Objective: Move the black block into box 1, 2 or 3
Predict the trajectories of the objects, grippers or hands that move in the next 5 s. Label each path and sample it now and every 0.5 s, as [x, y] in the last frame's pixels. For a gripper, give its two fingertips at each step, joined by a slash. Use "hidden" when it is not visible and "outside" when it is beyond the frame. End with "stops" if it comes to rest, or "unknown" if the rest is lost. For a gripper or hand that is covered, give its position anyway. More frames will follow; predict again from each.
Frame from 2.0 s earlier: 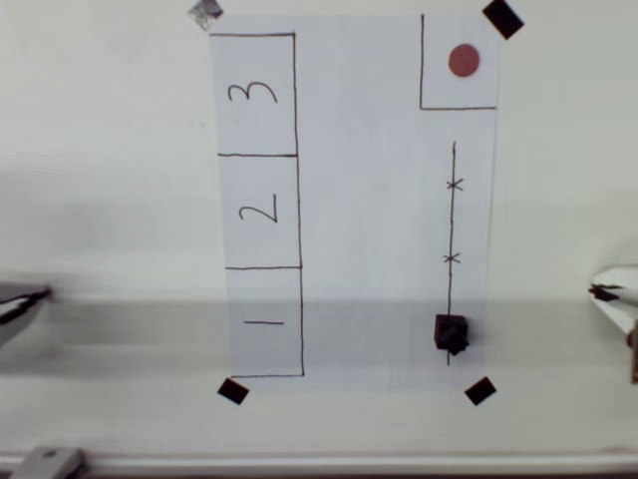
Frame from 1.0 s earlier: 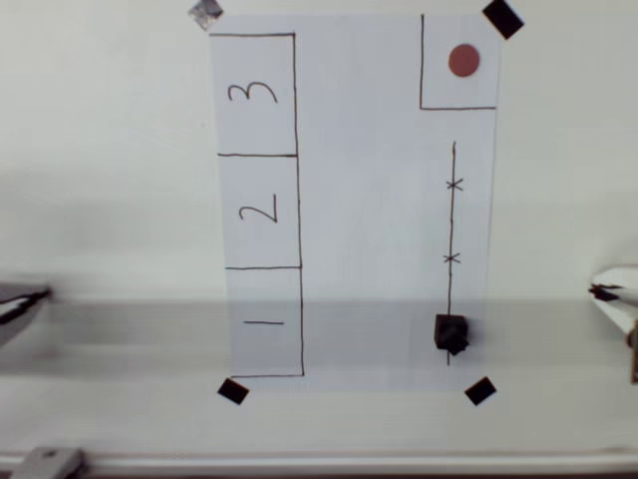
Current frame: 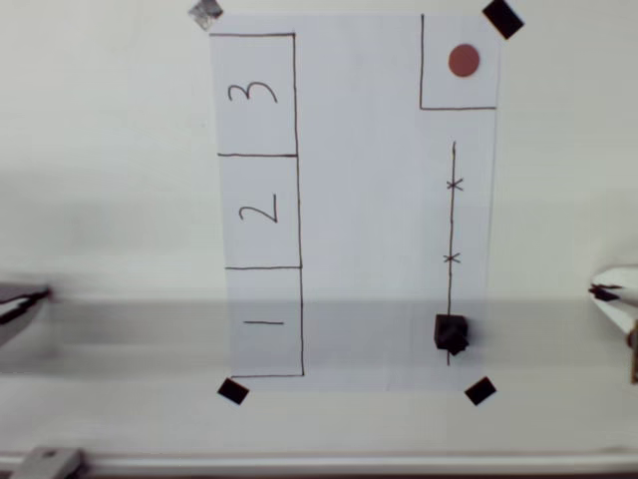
gripper: [593, 285]/[593, 285] [593, 285]/[593, 285] [592, 284]/[592, 286] [594, 291]/[594, 296] [585, 319]/[587, 338] [523, 342]/[526, 378] [487, 347]/[495, 400] [469, 363]/[478, 414] [454, 359]/[464, 409] [450, 353]/[460, 402] [451, 349]/[454, 368]

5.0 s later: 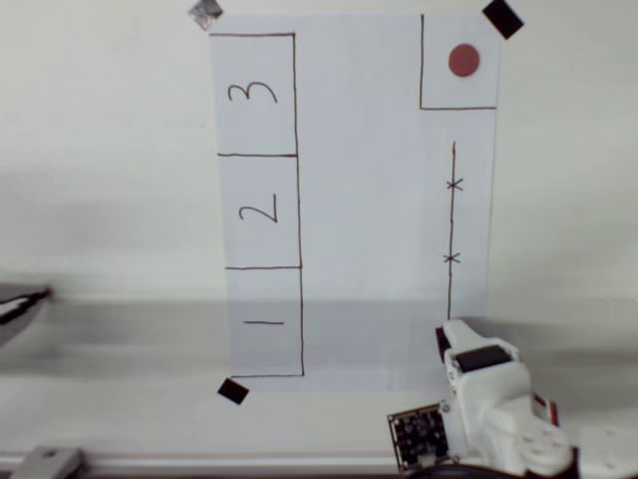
black block: [453, 343] [450, 343] [385, 340] [323, 284] [278, 229] [272, 220] [265, 211] [261, 206] stops
gripper: [451, 349]/[454, 368] [446, 349]/[448, 366] [387, 345]/[387, 365] [325, 287]/[322, 307] [284, 236]/[280, 256] [264, 227]/[261, 247] [270, 224]/[267, 243] [270, 224]/[261, 273] [284, 234]/[275, 284] [332, 313]/[332, 316] [490, 336]/[490, 336]

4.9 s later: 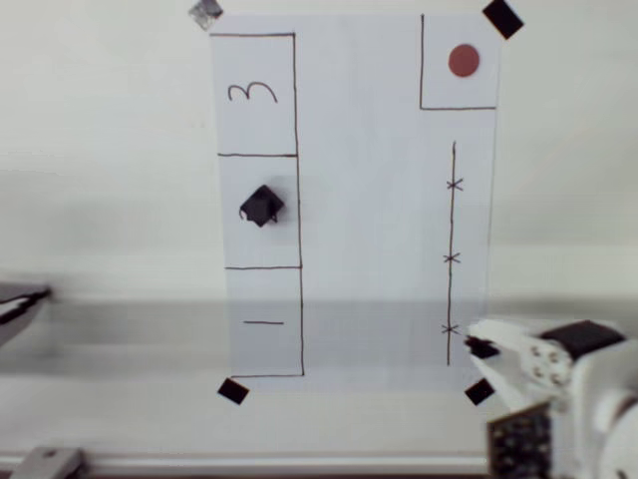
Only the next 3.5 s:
gripper: [469, 331]/[469, 331] [551, 323]/[551, 324] [563, 305]/[563, 305] [563, 289]/[563, 289] [582, 283]/[582, 283] [593, 281]/[593, 281] stops

